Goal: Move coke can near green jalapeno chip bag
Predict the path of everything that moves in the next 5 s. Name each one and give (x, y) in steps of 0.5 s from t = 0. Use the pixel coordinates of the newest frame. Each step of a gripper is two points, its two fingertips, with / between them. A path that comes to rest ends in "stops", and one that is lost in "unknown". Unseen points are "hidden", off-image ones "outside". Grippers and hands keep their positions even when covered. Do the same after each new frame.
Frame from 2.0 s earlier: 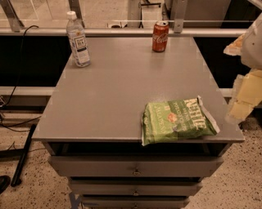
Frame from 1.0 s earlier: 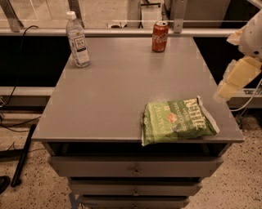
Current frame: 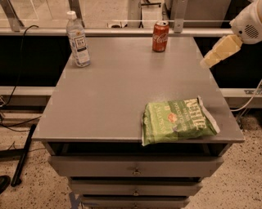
red coke can: (160, 36) (160, 36) (160, 36) (160, 36) (160, 36) (160, 36) (160, 36) (162, 35) (164, 34) (169, 28) (170, 27)
robot gripper with yellow fingers: (203, 65)/(230, 23) (190, 57)/(219, 26) (173, 47)/(201, 25) (161, 41)/(187, 24) (155, 41)/(180, 24) (150, 41)/(172, 24) (147, 39)/(166, 24) (151, 37)/(165, 26) (156, 34)/(165, 28) (160, 28)/(169, 21) (160, 28)/(170, 21)

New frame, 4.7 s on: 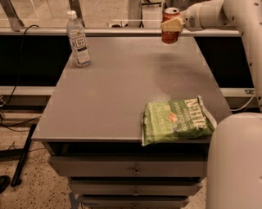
red coke can: (171, 26) (169, 28) (171, 32) (175, 38) (181, 46) (184, 57) (178, 69) (172, 77) (167, 79) (163, 81) (161, 82)
robot gripper with yellow fingers: (161, 27)/(171, 19) (160, 29)/(170, 22) (162, 33)/(172, 25) (166, 39)/(176, 30) (172, 48)/(182, 38) (175, 59)/(186, 47) (169, 70)/(180, 58) (162, 79)/(173, 66) (158, 82)/(169, 68) (153, 85)/(165, 71) (157, 86)/(171, 67)

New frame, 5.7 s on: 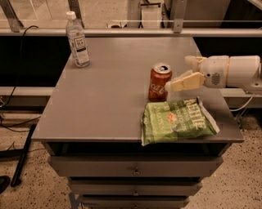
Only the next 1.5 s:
robot gripper with yellow fingers: (166, 87)/(186, 60) (180, 71)/(200, 43) (191, 55)/(214, 26) (197, 45)/(224, 14)

